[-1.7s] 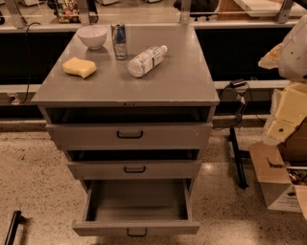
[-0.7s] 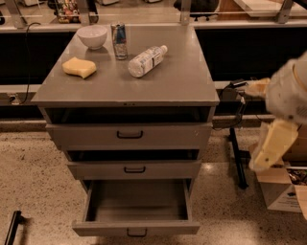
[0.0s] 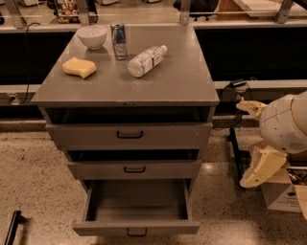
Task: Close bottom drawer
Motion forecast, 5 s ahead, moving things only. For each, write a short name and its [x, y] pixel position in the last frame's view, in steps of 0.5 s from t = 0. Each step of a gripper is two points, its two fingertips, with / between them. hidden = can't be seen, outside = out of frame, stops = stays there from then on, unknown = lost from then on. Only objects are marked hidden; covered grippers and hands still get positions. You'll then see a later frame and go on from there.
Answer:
white robot gripper with yellow fingers: [236, 106]/[242, 184] [229, 130]/[232, 201] [222, 142]/[224, 211] [212, 150]/[214, 216] [195, 157]/[198, 220] [181, 166]/[178, 226] [180, 165]/[176, 222] [179, 174]/[174, 220] [176, 192]/[171, 215] [172, 202]/[171, 208] [171, 207]/[170, 210]

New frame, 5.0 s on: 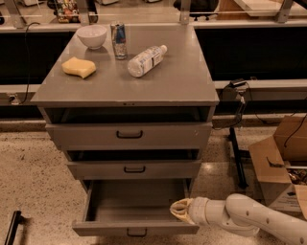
grey drawer with black handle: [137, 209] [137, 209] [137, 209] [137, 209] [137, 209] [137, 209] [137, 209] [137, 209] [137, 208] [137, 205] [137, 202]
white robot gripper with yellow fingers: [171, 207]/[170, 210] [170, 214]/[169, 216] [169, 221]/[168, 223] [169, 222]/[168, 224] [168, 223]/[167, 225] [169, 225]/[168, 227] [171, 229]/[170, 231] [171, 231]/[170, 234] [166, 232]/[166, 234] [163, 227]/[162, 230] [159, 223]/[158, 225]

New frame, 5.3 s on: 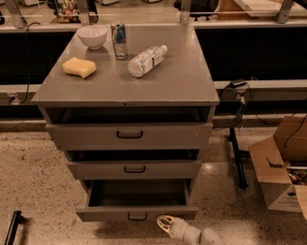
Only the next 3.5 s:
grey drawer with black handle: [137, 200] [137, 199] [137, 197] [138, 193] [138, 191] [138, 189] stops
white robot gripper with yellow fingers: [158, 218]/[157, 220] [157, 217]/[156, 219] [158, 213]/[156, 215] [160, 207]/[159, 209] [161, 202]/[159, 204] [160, 198]/[158, 200] [158, 195]/[157, 197] [158, 195]/[156, 197]

